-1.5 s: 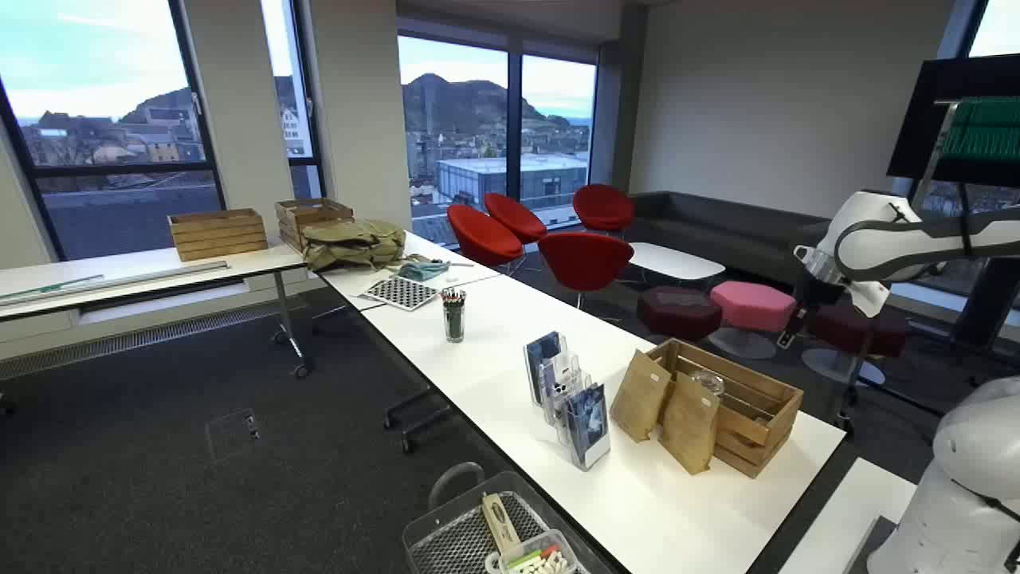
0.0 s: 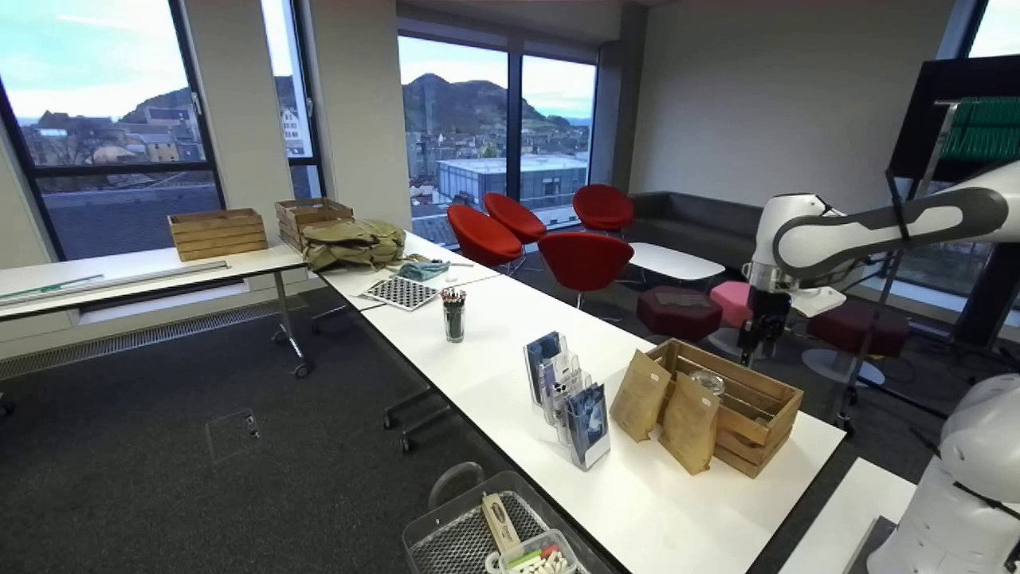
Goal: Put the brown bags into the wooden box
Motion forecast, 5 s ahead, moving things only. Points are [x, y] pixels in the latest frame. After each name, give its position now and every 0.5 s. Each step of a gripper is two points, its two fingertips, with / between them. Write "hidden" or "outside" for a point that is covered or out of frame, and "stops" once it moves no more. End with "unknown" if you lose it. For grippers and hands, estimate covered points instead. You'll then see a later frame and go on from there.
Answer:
brown paper bag: [690, 423] [690, 423] [690, 423] [690, 423] [690, 423] [691, 418] [692, 410] [693, 402] [704, 377] [705, 360] [698, 351]
gripper: [766, 356]/[745, 366] [733, 361]/[713, 369] [714, 367]/[694, 376] [713, 368]/[693, 377] [717, 385]/[698, 394] [718, 399]/[705, 405] [710, 398]/[709, 398] [709, 385]/[709, 385] [728, 356]/[727, 356] [739, 335]/[738, 335] [726, 315]/[726, 315]

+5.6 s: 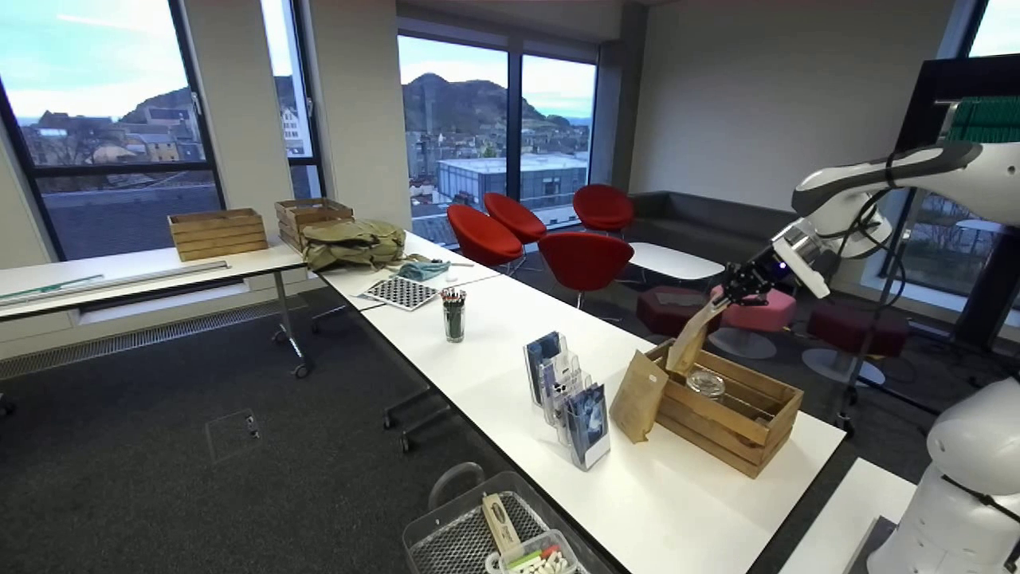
brown paper bag: [690, 340] [719, 361] [748, 381] [746, 394] [739, 405] stops
gripper: [714, 310]/[713, 310] [748, 334]/[747, 333] [761, 344]/[760, 344] [755, 365]/[755, 365] [737, 403]/[733, 402] [744, 397]/[718, 390] [755, 354]/[718, 346] [727, 332]/[696, 332] [685, 334]/[662, 340] [668, 346]/[648, 353] [662, 359]/[643, 364]

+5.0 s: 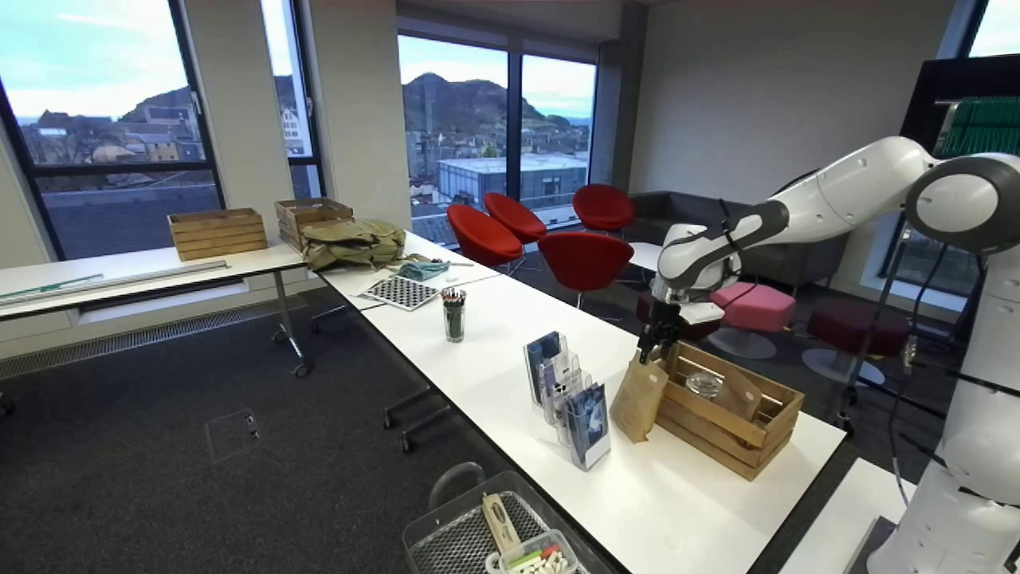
brown paper bag: [641, 395] [641, 397] [639, 384] [638, 370] [646, 345] [656, 335] [666, 339] [673, 351] [670, 373] stops
gripper: [662, 359]/[643, 364] [659, 373]/[646, 376] [651, 368]/[650, 369] [649, 345]/[649, 345] [656, 313]/[656, 313] [663, 298]/[663, 298] [682, 288]/[682, 288] [686, 308]/[686, 308] [682, 342]/[675, 336] [706, 332]/[680, 319] [731, 337]/[697, 330]

